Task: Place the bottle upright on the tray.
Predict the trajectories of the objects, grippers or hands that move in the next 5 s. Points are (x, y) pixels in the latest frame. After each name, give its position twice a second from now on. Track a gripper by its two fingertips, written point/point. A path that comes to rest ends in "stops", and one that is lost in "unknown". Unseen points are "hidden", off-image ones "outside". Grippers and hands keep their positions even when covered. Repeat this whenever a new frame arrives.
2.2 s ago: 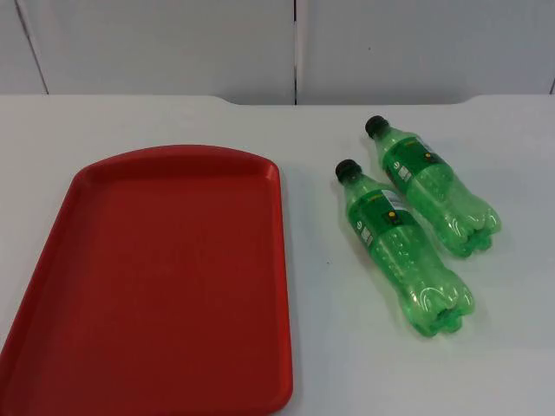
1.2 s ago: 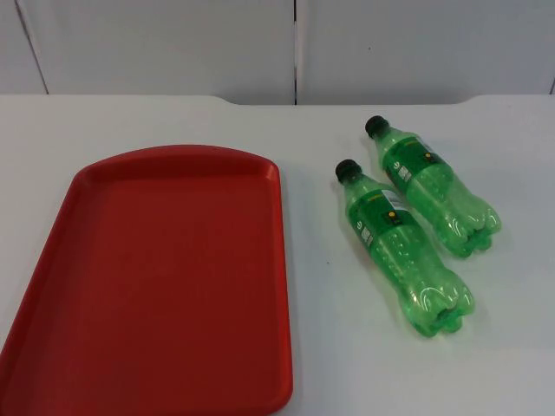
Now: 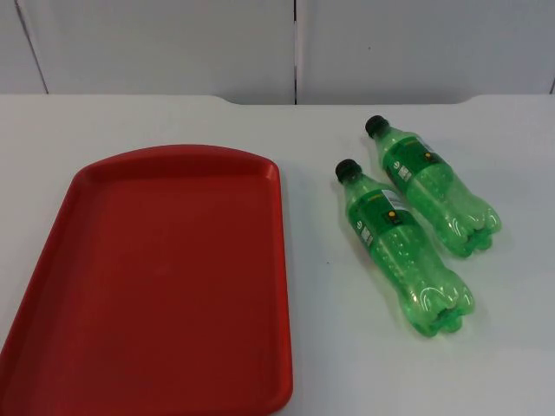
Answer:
robot's left gripper: outside outside/(79, 128) (111, 135)/(213, 120) (242, 148)/(340, 137) (321, 183)/(416, 173) (348, 198)/(437, 187) (353, 210)/(435, 189) (356, 226)/(433, 207) (337, 227)/(409, 209) (336, 236)/(406, 218) (340, 233)/(403, 218)

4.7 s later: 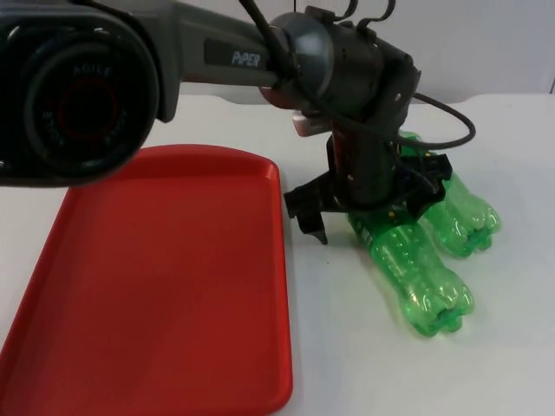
green plastic bottle: (406, 251) (396, 255) (375, 229) (369, 85) hidden hidden hidden hidden hidden hidden (110, 5)
robot's left gripper: (337, 235)/(406, 217) (346, 235)/(388, 225) (325, 210)/(369, 203) (319, 62)/(371, 55) outside outside outside outside outside outside outside

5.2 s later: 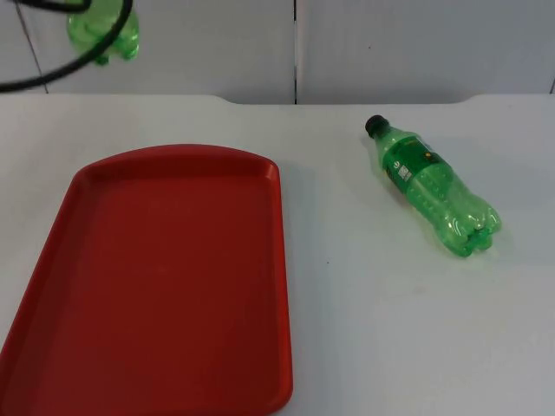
green plastic bottle: (101, 13) (116, 66) (125, 112) (131, 123) (146, 122) (156, 124) (150, 126) (143, 128) (141, 127) stops
robot's left gripper: outside (93, 5)/(140, 21) (109, 66)/(152, 82) (113, 76)/(156, 90) (135, 79)/(175, 94) (152, 82)/(189, 99) (148, 110)/(195, 132) (145, 128)/(191, 152) (130, 123)/(191, 152) (119, 125)/(182, 151) (95, 143)/(163, 166)

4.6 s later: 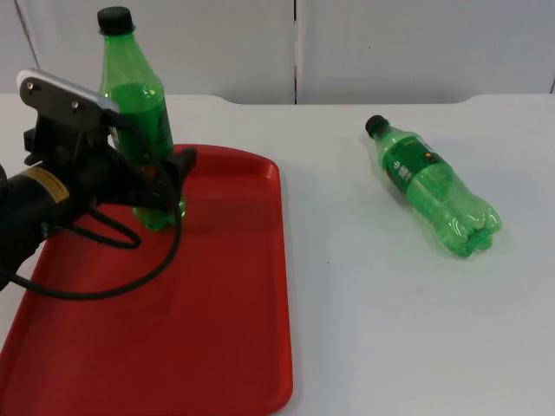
robot's left gripper: (118, 131)/(182, 157) (90, 140)/(159, 164) (52, 131)/(130, 158) outside/(77, 105) outside outside outside stops

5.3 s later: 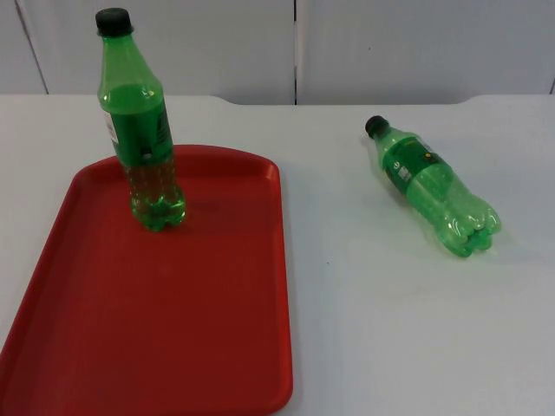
robot's right gripper: outside outside outside outside outside outside outside outside outside outside (523, 82)/outside

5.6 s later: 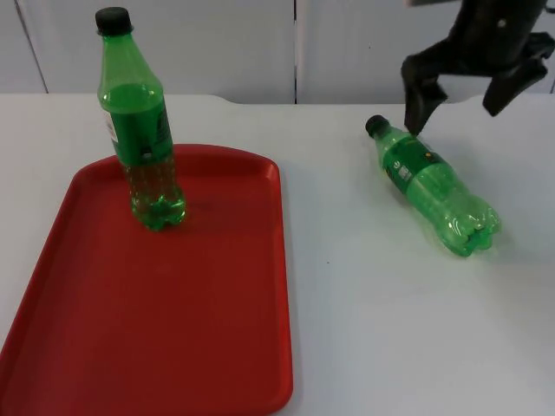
green plastic bottle: (435, 188) (435, 188) (435, 188) (435, 188) (435, 166) (443, 69) hidden hidden hidden hidden (494, 56)
robot's right gripper: (417, 125)/(475, 110) (387, 157)/(441, 145) (375, 174)/(428, 164) (371, 170)/(420, 164) (384, 156)/(415, 152) (384, 52)/(418, 48) outside outside outside (553, 21)/outside outside

